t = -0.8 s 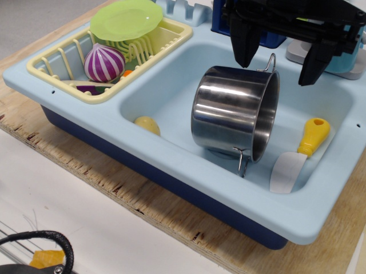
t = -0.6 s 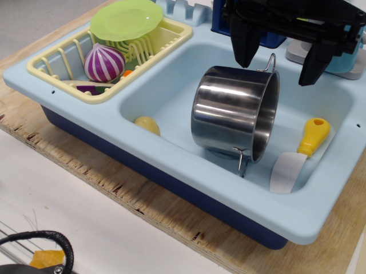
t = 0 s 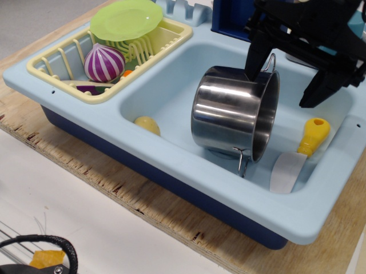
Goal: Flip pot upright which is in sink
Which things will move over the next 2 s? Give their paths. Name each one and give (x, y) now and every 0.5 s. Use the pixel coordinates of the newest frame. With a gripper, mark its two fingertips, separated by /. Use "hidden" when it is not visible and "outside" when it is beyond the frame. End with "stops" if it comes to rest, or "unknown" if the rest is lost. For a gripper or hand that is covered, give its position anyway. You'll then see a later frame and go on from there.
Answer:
stainless steel pot: (236, 113) (235, 113) (233, 113) (244, 112) (250, 116)
black robot gripper: (250, 81)/(304, 107) (240, 78)/(290, 109) (212, 73)/(259, 102) (201, 86)/(219, 94) (205, 94)/(214, 95)

